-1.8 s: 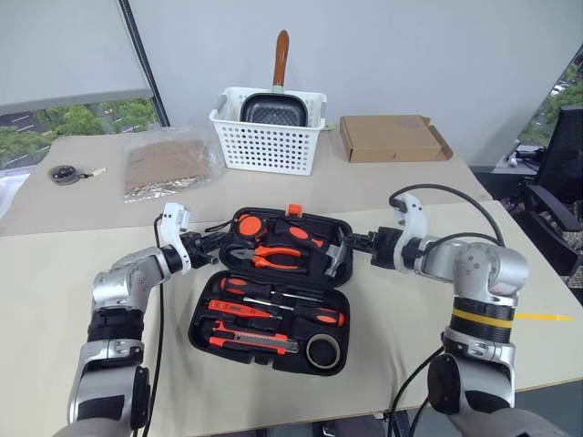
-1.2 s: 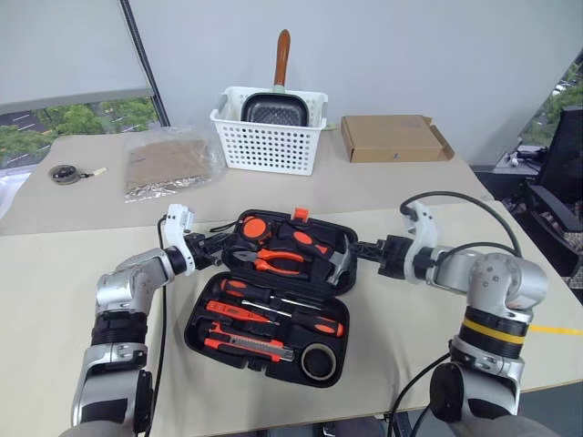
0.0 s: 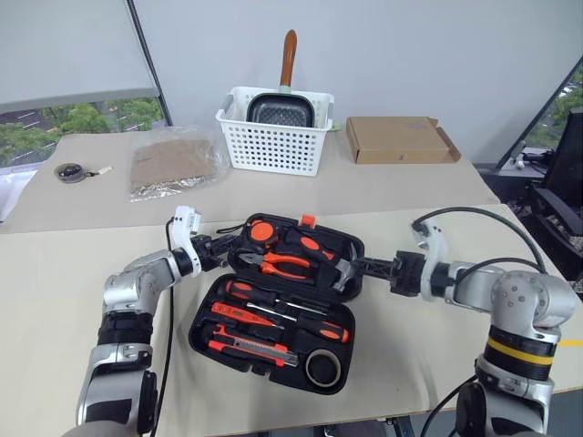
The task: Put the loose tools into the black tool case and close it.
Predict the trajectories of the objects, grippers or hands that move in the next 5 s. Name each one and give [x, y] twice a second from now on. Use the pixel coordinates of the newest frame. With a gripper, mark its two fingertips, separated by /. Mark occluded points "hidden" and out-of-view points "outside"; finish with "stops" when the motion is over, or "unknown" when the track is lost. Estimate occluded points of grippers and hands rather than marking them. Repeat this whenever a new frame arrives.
black tool case: [281, 302] [281, 302] [280, 300] [279, 298] [276, 292] [273, 286] [277, 266] [281, 235] [276, 247] [277, 272] [284, 270]
left gripper: [240, 235]/[239, 241] [240, 235]/[239, 241] [240, 241]/[240, 246] [240, 248]/[241, 252] [210, 228]/[214, 231] [218, 236]/[220, 240] [217, 224]/[219, 230] [218, 199]/[221, 204] [203, 221]/[208, 229] [174, 265]/[193, 285] [160, 208]/[183, 219]
right gripper: [353, 260]/[352, 265] [357, 269]/[356, 274] [356, 265]/[355, 271] [357, 261]/[355, 267] [351, 252]/[348, 258] [345, 245]/[343, 249] [342, 227]/[340, 231] [346, 202]/[343, 206] [352, 225]/[348, 233] [375, 275]/[363, 299] [333, 311]/[326, 337]

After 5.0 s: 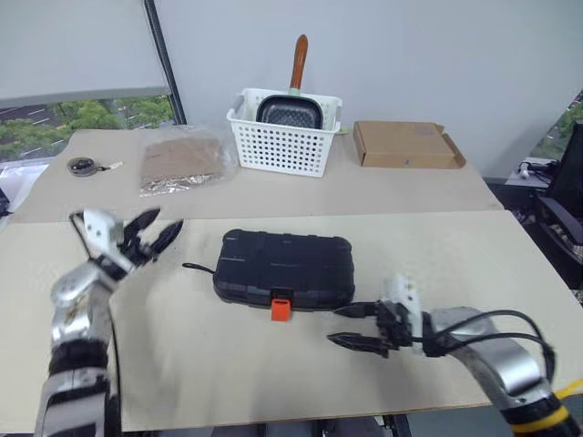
black tool case: [284, 270] [274, 239] [272, 239] [275, 239] [277, 239] [275, 238] [275, 238] [276, 238] [273, 238] [270, 238] [268, 237]
left gripper: [160, 208]/[183, 219] [251, 190]/[268, 209] [274, 212]/[291, 233] [277, 215]/[292, 235] [278, 215]/[294, 234] [278, 215]/[293, 234] [278, 215]/[293, 234] [279, 214]/[295, 233] [276, 214]/[291, 233] [275, 214]/[291, 234] [266, 215]/[283, 232]
right gripper: [333, 311]/[326, 337] [333, 239]/[317, 252] [330, 264]/[314, 280] [316, 258]/[291, 275] [309, 261]/[297, 271] [306, 258]/[296, 267] [305, 255]/[296, 265] [314, 263]/[310, 266] [308, 258]/[303, 260] [299, 238]/[293, 241] [322, 237]/[313, 245]

